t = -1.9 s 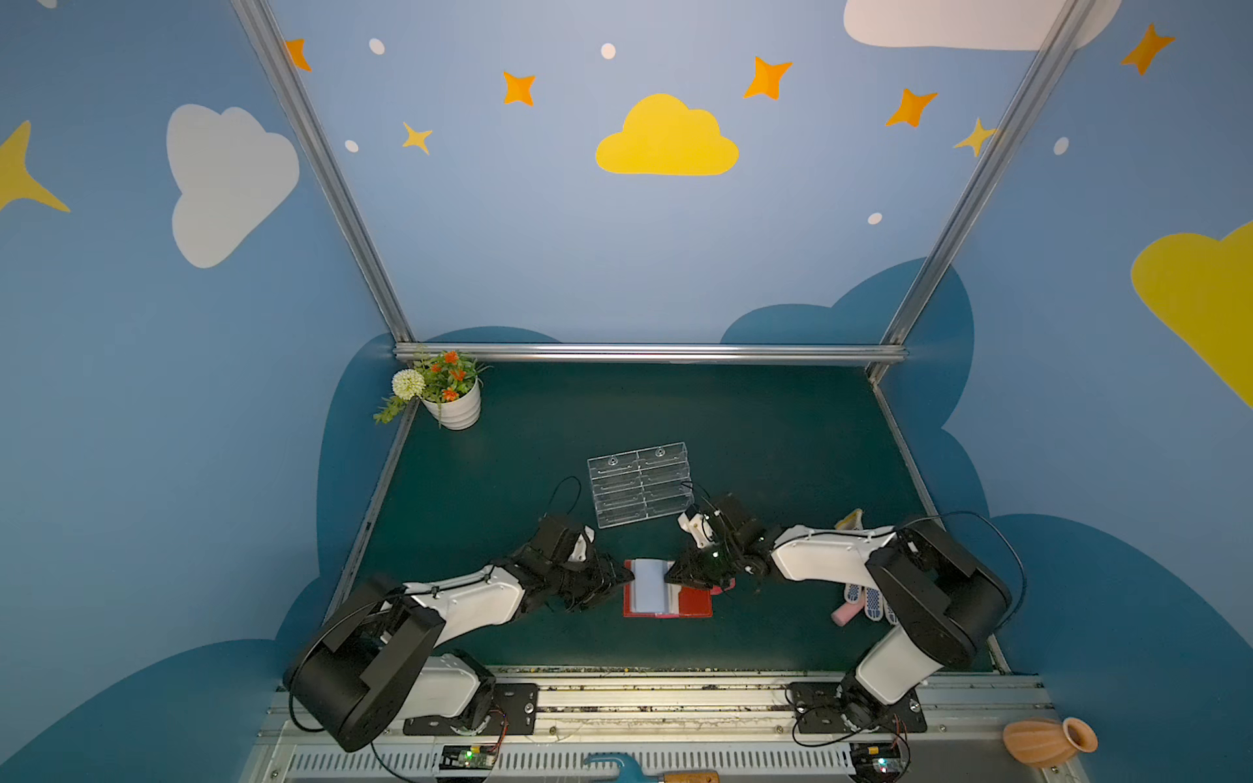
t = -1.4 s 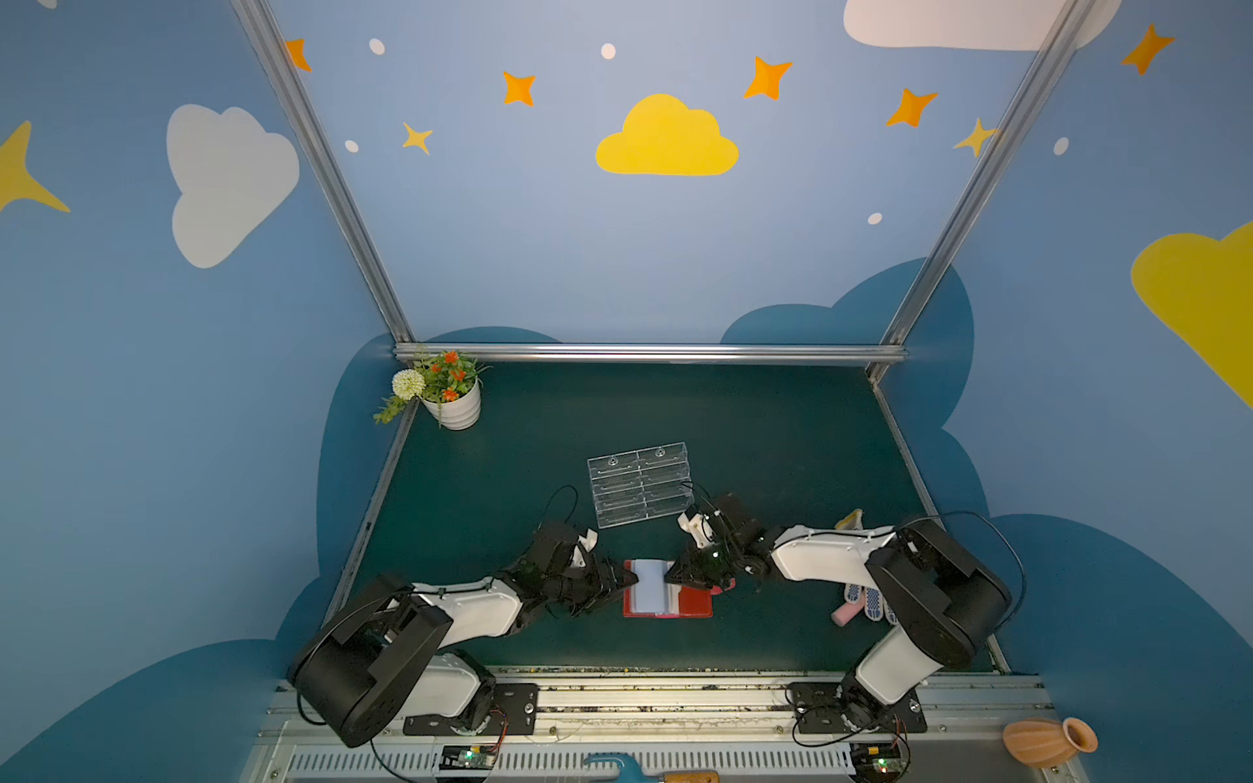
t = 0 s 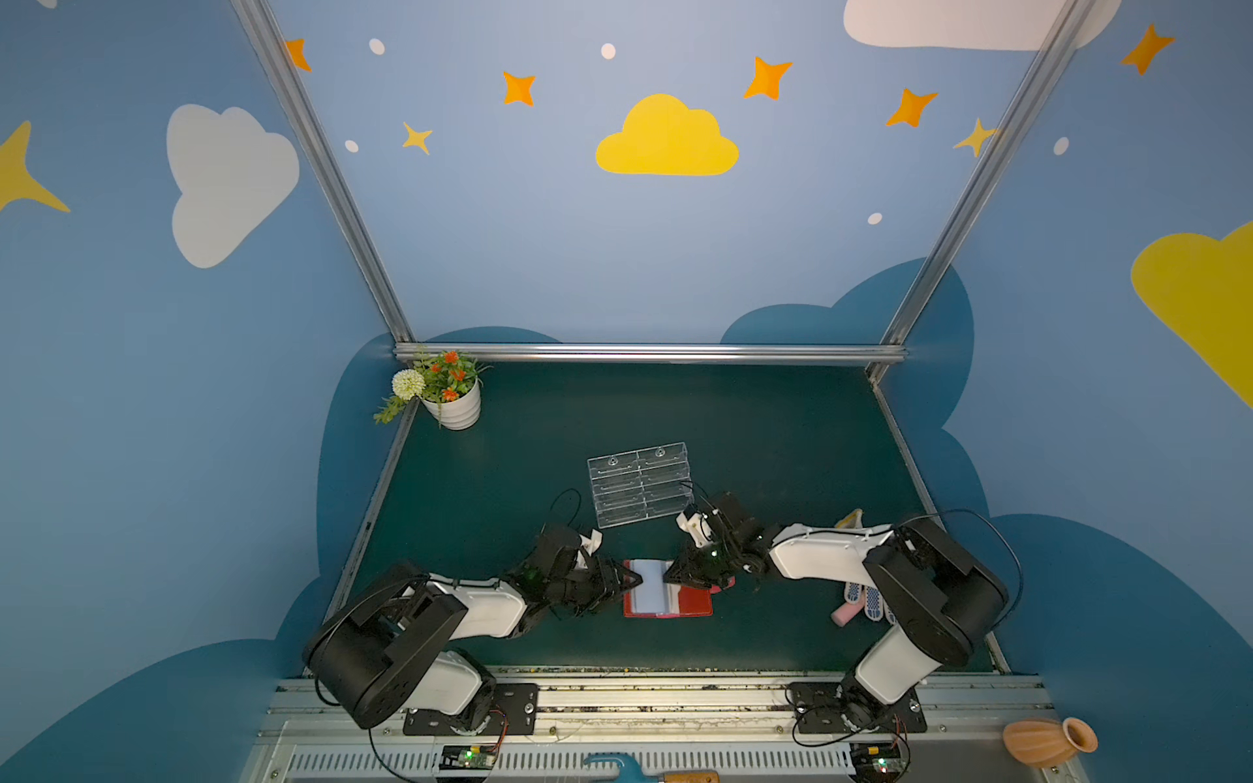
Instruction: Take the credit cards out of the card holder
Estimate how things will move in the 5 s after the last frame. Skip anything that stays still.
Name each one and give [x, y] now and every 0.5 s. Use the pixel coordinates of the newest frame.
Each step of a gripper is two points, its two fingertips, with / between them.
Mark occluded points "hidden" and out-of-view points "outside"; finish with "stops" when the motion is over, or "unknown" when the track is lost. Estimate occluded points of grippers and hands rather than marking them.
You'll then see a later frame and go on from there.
red card holder: [668, 589] [670, 589] [670, 587] [671, 587] [673, 586] [681, 579] [695, 579] [695, 579] [694, 579] [686, 575] [683, 574]
right gripper: [664, 579]/[668, 572] [664, 579]/[668, 572] [664, 579]/[668, 572] [661, 579]/[666, 570] [652, 574]/[660, 559] [653, 568]/[664, 547] [662, 570]/[672, 548] [666, 563]/[679, 542] [695, 570]/[705, 556] [710, 575]/[716, 565] [706, 574]/[711, 564]

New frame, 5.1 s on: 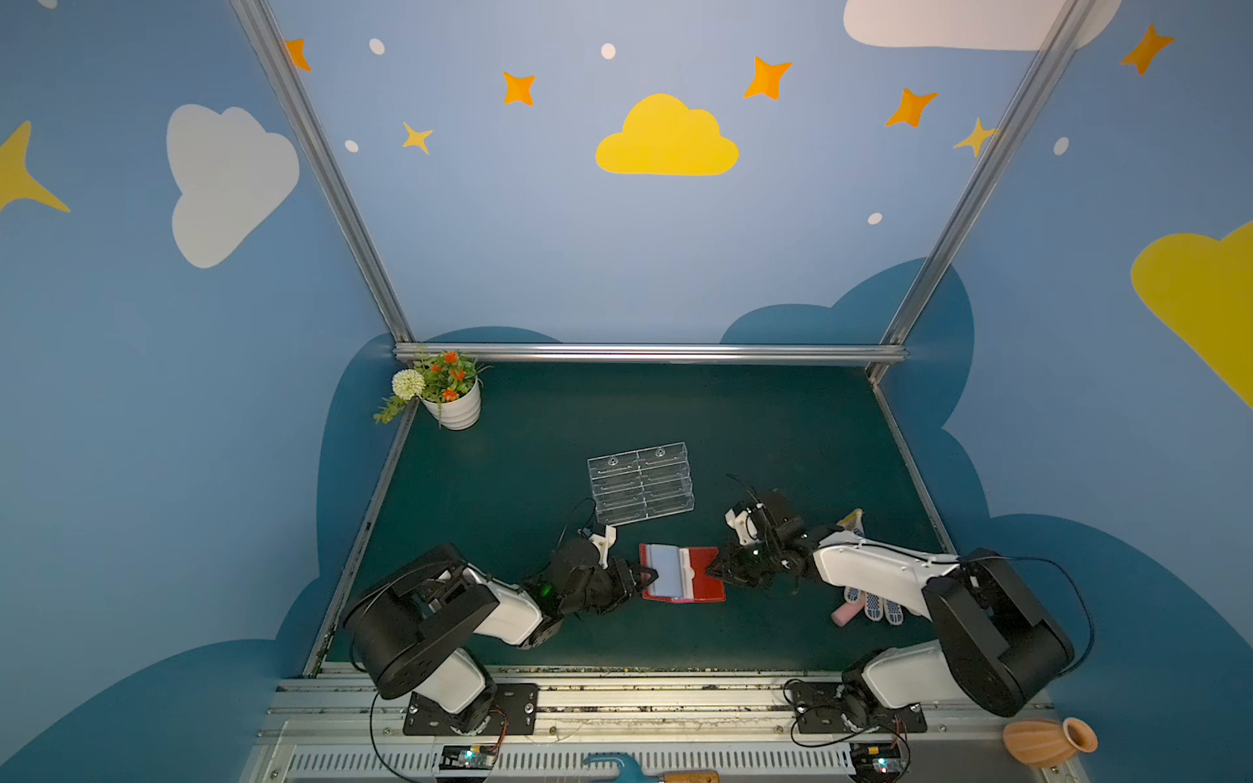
right gripper: [705, 574]/[711, 564] [707, 574]/[713, 564] [688, 570]/[690, 556] [671, 569]/[668, 551] [659, 574]/[653, 556] [654, 574]/[650, 554] [656, 576]/[652, 556] [660, 577]/[656, 558] [684, 570]/[680, 551] [687, 572]/[683, 552] [674, 576]/[669, 557]

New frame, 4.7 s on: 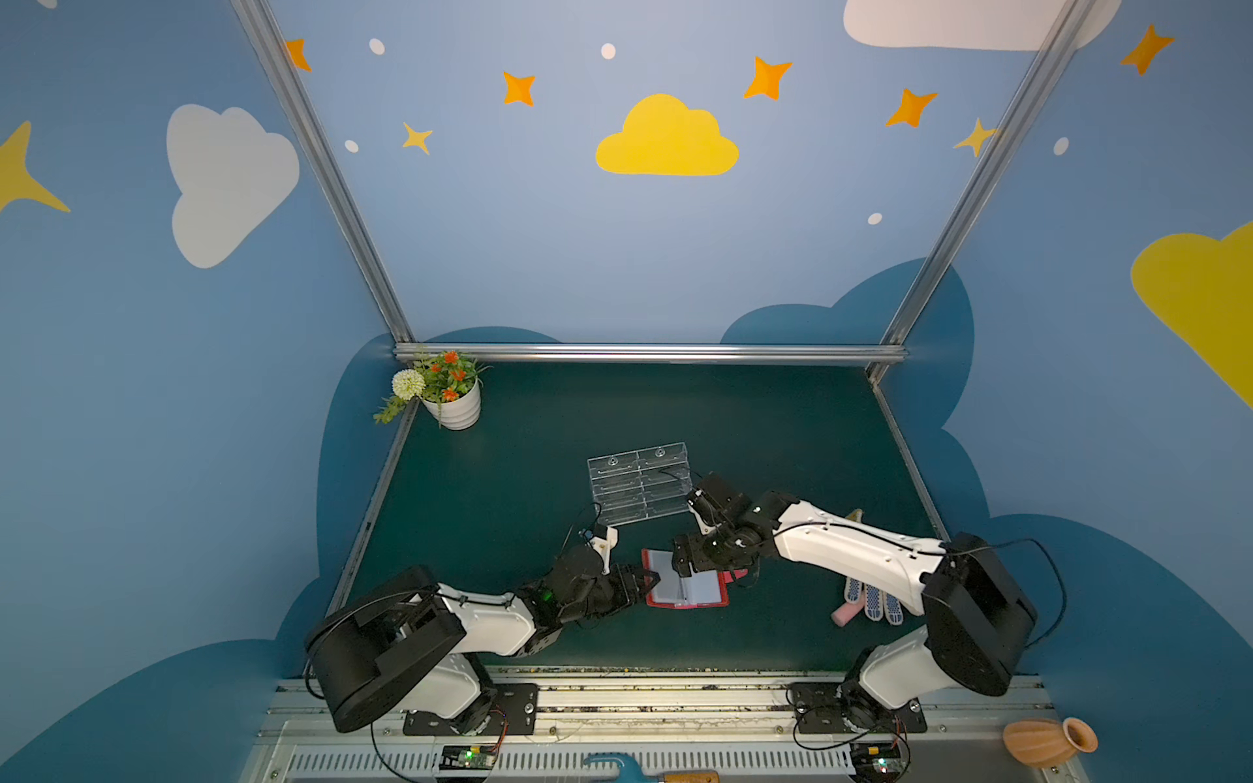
red card holder: [685, 579] [686, 579] [687, 579] [685, 579] [683, 579] [683, 579] [683, 579] [695, 581] [722, 585] stops
left gripper: [660, 577]/[652, 574] [654, 580]/[648, 575] [648, 583]/[644, 576] [650, 585]/[644, 577] [648, 583]/[642, 577] [650, 584]/[644, 577] [650, 585]/[644, 577] [648, 581]/[642, 576] [648, 581]/[642, 576] [681, 567]/[673, 562] [695, 558]/[687, 554]
right gripper: [679, 576]/[675, 556] [670, 576]/[665, 557] [660, 577]/[654, 558] [660, 579]/[656, 560] [697, 576]/[693, 558] [681, 576]/[676, 556] [652, 583]/[644, 560] [671, 579]/[664, 558] [734, 572]/[728, 550] [751, 585]/[746, 566] [762, 611]/[758, 593]

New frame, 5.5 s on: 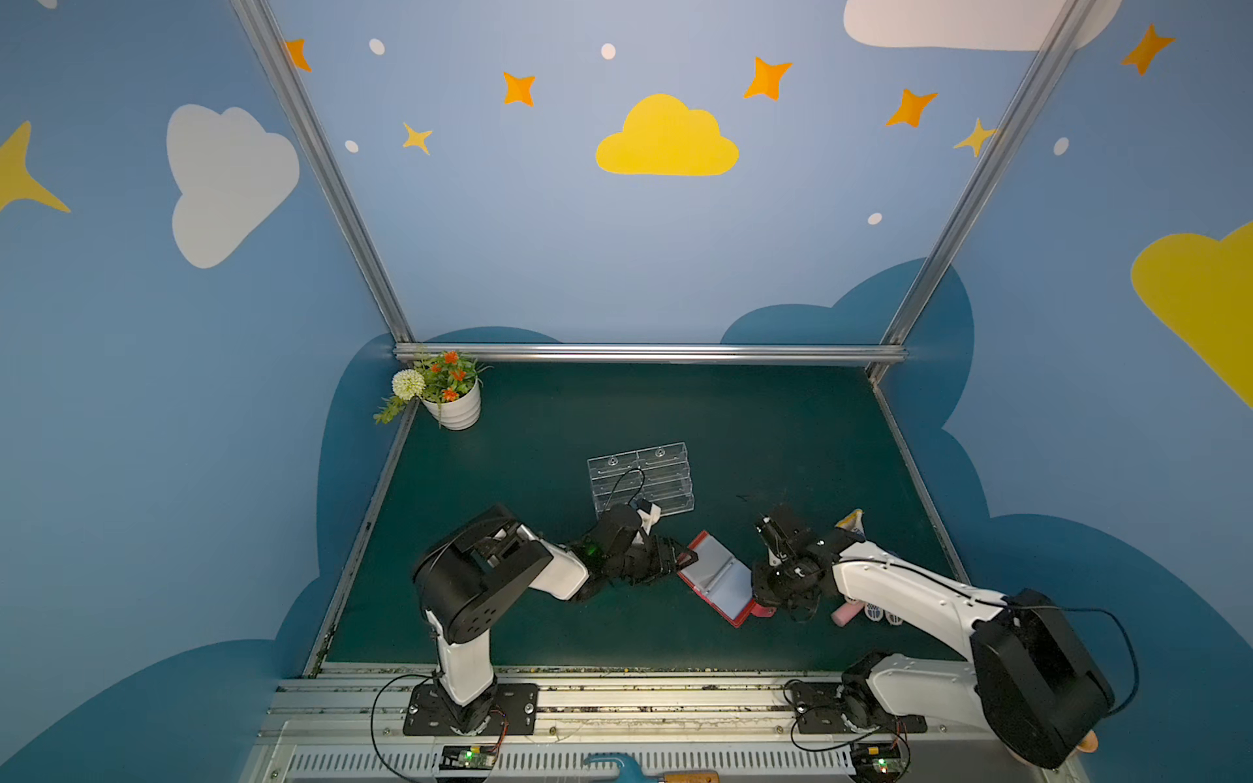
red card holder: [720, 577] [707, 564] [705, 564] [702, 567] [699, 573] [696, 579] stops
left gripper: [699, 558]/[689, 552] [691, 548]/[681, 542] [682, 540]/[672, 536] [671, 542]/[665, 536] [666, 558]/[660, 549] [662, 573]/[656, 561] [658, 585]/[652, 572] stops
right gripper: [758, 601]/[754, 583] [742, 581]/[738, 566] [740, 579]/[736, 564] [737, 579]/[733, 563] [714, 578]/[710, 560] [692, 577]/[688, 557] [672, 576]/[668, 554] [664, 577]/[660, 556] [666, 577]/[663, 556] [681, 576]/[677, 556] [698, 575]/[694, 556]

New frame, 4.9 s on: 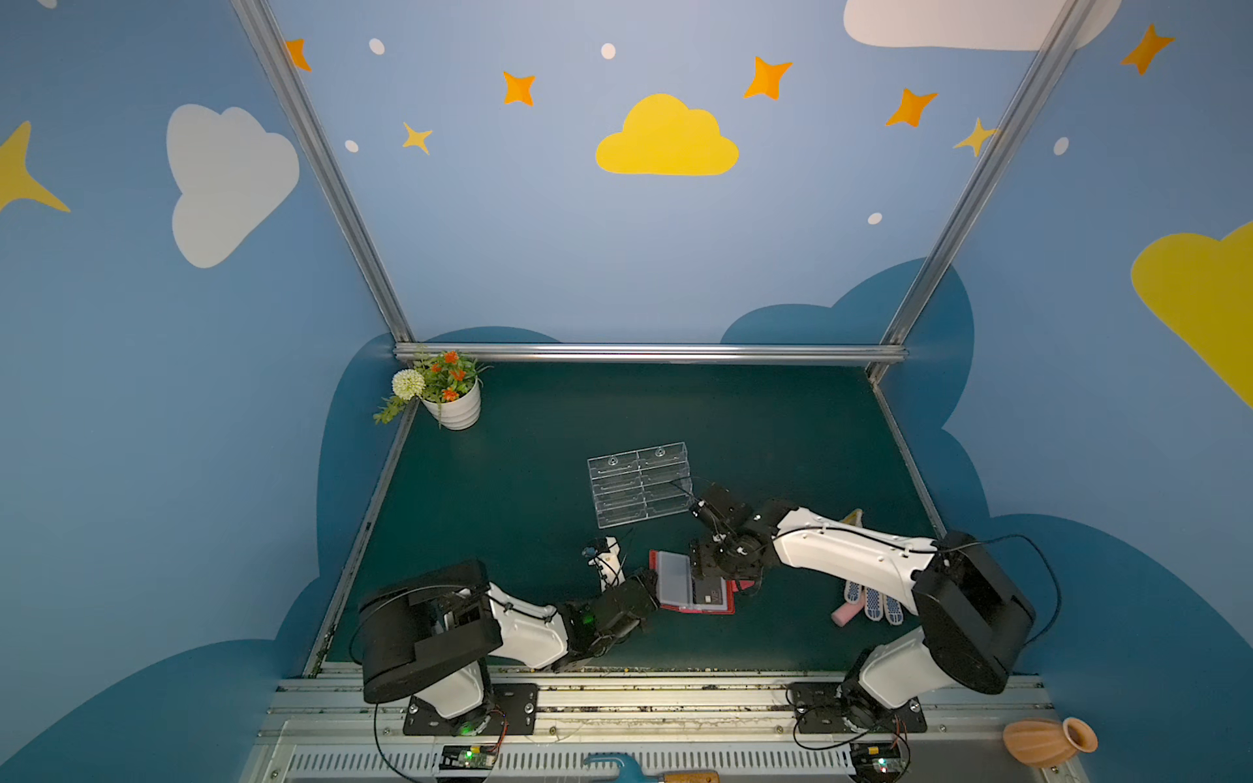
black credit card: [709, 581] [708, 581] [707, 581] [705, 581] [703, 580] [700, 579] [699, 579] [699, 579] [697, 579] [688, 579] [673, 579]
left gripper: [658, 585]/[652, 572] [662, 576]/[654, 557] [666, 567]/[655, 542] [674, 570]/[665, 546] [685, 579]/[680, 563] [690, 585]/[688, 574] [687, 585]/[684, 575] [689, 583]/[685, 576] [689, 582]/[685, 577] [677, 581]/[674, 577] [661, 583]/[659, 579]
right gripper: [695, 576]/[691, 556] [708, 575]/[705, 558] [721, 574]/[719, 561] [723, 573]/[723, 562] [718, 572]/[720, 563] stops

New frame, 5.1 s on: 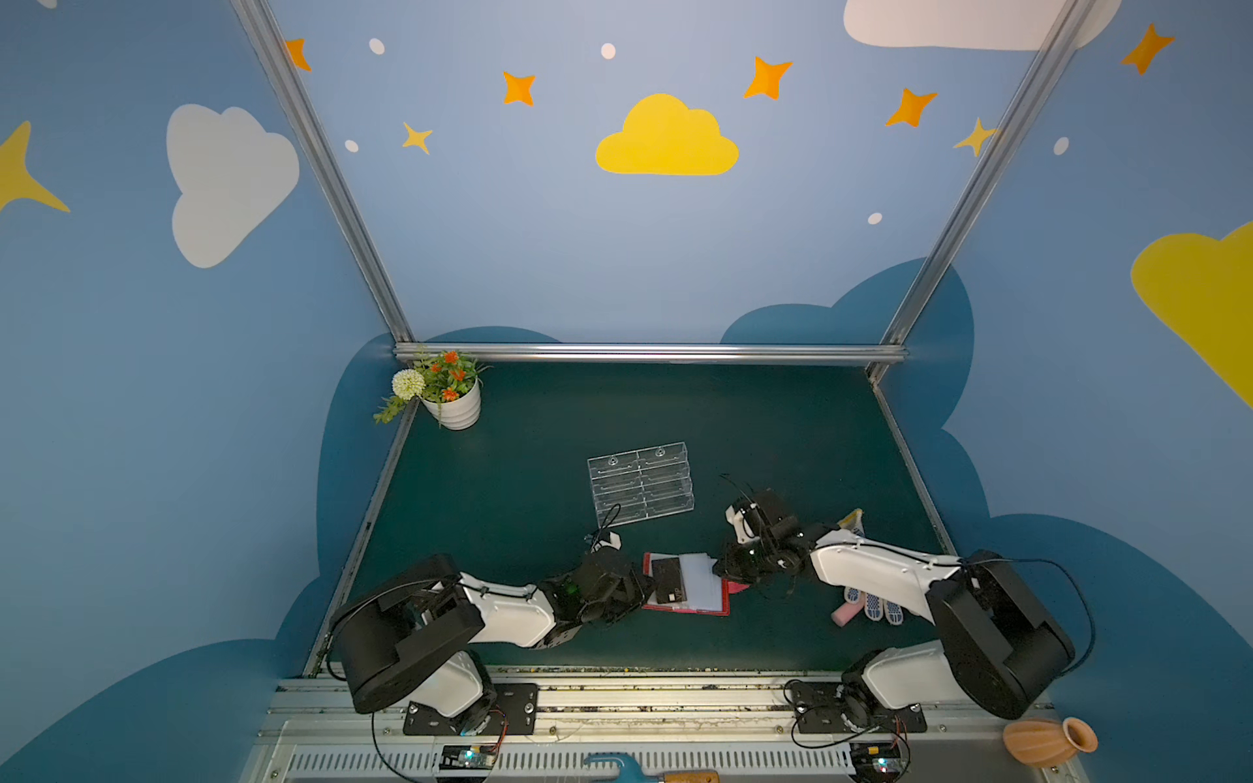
black credit card: [670, 579] [671, 579] [671, 579] [670, 579] [668, 577] [662, 576] [655, 564] [653, 549] [648, 514] [640, 469] [638, 451]
left gripper: [658, 583]/[656, 579] [660, 581]/[658, 577] [661, 581]/[660, 577] [664, 579]/[662, 576] [666, 579]/[664, 576] [656, 577]/[654, 574] [650, 568]/[648, 564] [647, 553]/[645, 549] [642, 518]/[640, 514] [632, 473]/[630, 469] [630, 457]/[629, 453]
right gripper: [713, 574]/[717, 566] [716, 570]/[719, 561] [690, 571]/[695, 563] [679, 572]/[685, 564] [677, 572]/[683, 564] [681, 572]/[687, 564] [695, 554]/[701, 545] [706, 549]/[712, 539] [713, 552]/[719, 543] stops

